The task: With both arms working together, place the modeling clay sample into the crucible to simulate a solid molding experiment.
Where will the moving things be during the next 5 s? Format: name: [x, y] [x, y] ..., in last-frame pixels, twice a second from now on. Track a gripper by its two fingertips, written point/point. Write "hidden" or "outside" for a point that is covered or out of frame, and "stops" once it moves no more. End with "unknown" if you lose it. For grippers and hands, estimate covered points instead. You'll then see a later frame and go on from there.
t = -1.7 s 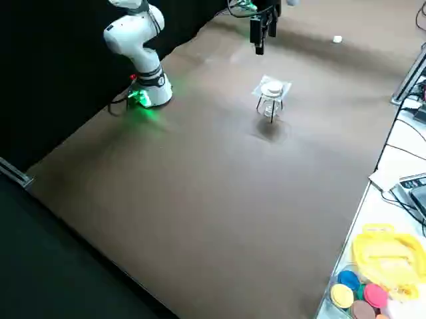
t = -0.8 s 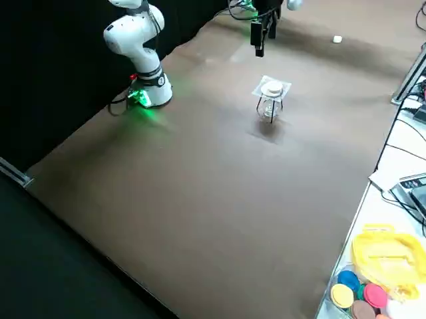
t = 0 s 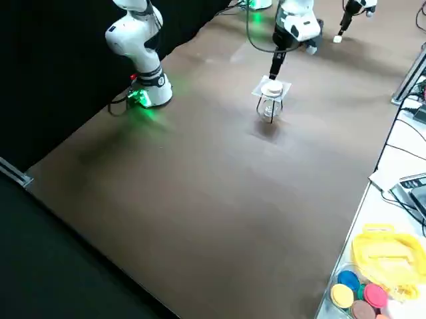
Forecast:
white crucible: [274, 87] [274, 87] [274, 87] [274, 87] [274, 87] [274, 87] [280, 78] [288, 64] [296, 52] [304, 40] [308, 37]
robot's left gripper: [340, 34]/[341, 25] [340, 39]/[342, 31] [339, 41]/[340, 33] [337, 42]/[337, 35] [336, 42]/[336, 37] [337, 42]/[337, 39] [339, 41]/[339, 38] [345, 37]/[345, 35] [350, 22]/[350, 20] [345, 10]/[344, 8] [330, 12]/[328, 11]
robot's right gripper: [273, 78]/[278, 61] [275, 82]/[281, 65] [272, 93]/[275, 84] [270, 94]/[273, 86] [271, 93]/[273, 87] [272, 91]/[272, 90] [276, 86]/[276, 85] [288, 66]/[288, 65] [295, 49]/[295, 48] [305, 44]/[306, 43] [312, 42]/[312, 41]

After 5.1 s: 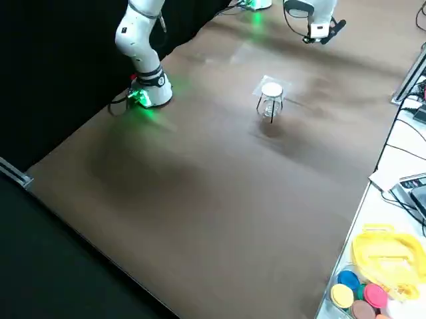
white crucible: [310, 37] [310, 33] [310, 30] [310, 31] [311, 31] [313, 31] [313, 36] [312, 43] [304, 55] [291, 69] [276, 84]
robot's left gripper: [328, 14]/[327, 12] [325, 22]/[324, 20] [327, 25]/[325, 23] [325, 27]/[324, 26] [326, 28]/[323, 26] [325, 28]/[323, 26] [345, 12]/[337, 9] outside outside outside outside
robot's right gripper: [312, 41]/[313, 40] [313, 36]/[314, 35] [312, 33]/[313, 32] [314, 34]/[315, 33] [314, 34]/[315, 33] [316, 34]/[317, 33] [320, 35]/[321, 35] [312, 47]/[312, 46] [305, 57]/[306, 56] [288, 76]/[288, 75] [273, 84]/[273, 84]

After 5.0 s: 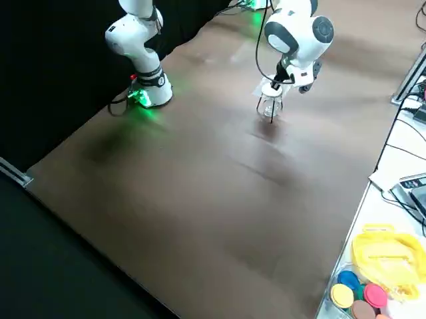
robot's right gripper: [273, 84]/[273, 84] [270, 86]/[270, 85] [270, 87]/[271, 86] [270, 89]/[270, 88] [269, 91]/[270, 88] [268, 93]/[272, 86] [272, 92]/[276, 84] [276, 80]/[279, 72] [265, 53]/[270, 44] [255, 35]/[266, 17] [250, 28]/[261, 11]

